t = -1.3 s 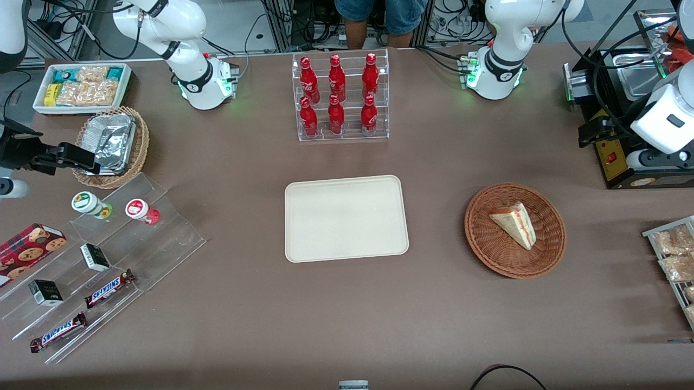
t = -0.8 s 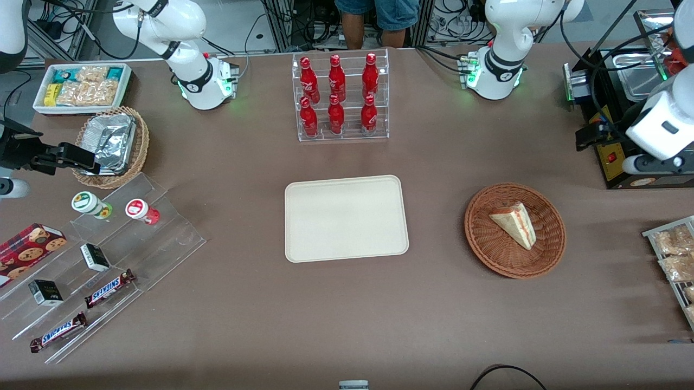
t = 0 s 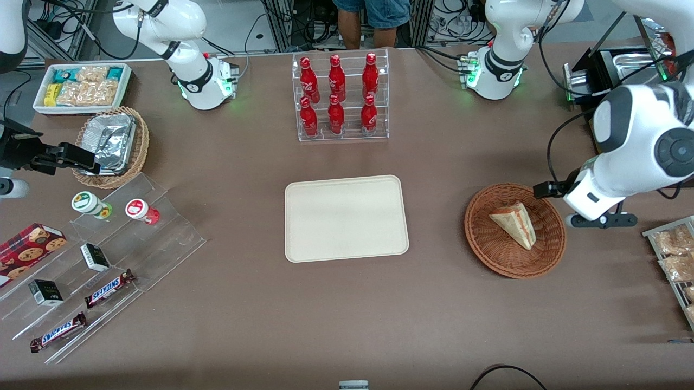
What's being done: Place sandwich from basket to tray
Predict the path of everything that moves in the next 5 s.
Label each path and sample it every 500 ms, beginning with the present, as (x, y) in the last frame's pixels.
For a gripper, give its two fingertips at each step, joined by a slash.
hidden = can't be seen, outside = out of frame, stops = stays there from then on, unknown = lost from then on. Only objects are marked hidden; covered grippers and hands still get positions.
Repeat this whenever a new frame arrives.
triangular sandwich: (515, 223) (515, 223) (515, 223) (515, 223) (515, 223) (515, 223) (515, 223) (514, 222) (485, 221) (431, 217) (380, 215)
gripper: (539, 195)/(575, 194) (523, 212)/(555, 202) (516, 221)/(542, 204) (512, 222)/(535, 204) (508, 222)/(530, 204) (506, 223)/(526, 205) (507, 222)/(522, 210) (515, 216)/(521, 211) (485, 212)/(490, 209) (427, 203)/(432, 202) (379, 199)/(385, 199)

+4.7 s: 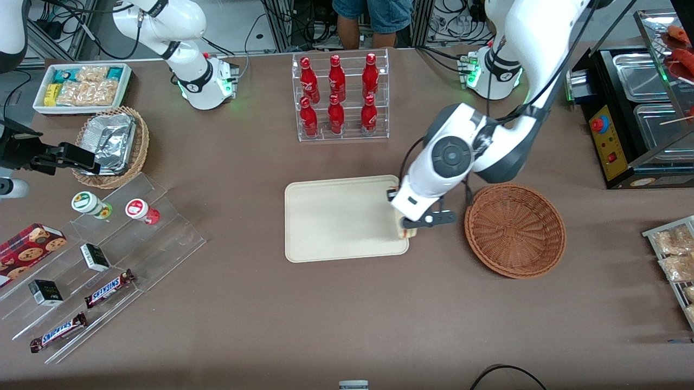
triangular sandwich: (404, 215) (362, 215) (351, 219) stops
gripper: (404, 201)/(409, 200) (360, 200)/(366, 200) (346, 207)/(351, 207) (352, 212)/(356, 212) (351, 212)/(356, 211) (347, 212)/(358, 209) (333, 211)/(363, 204) (345, 209)/(378, 202) (409, 225)/(445, 219) (461, 217)/(498, 213) (501, 196)/(540, 195)

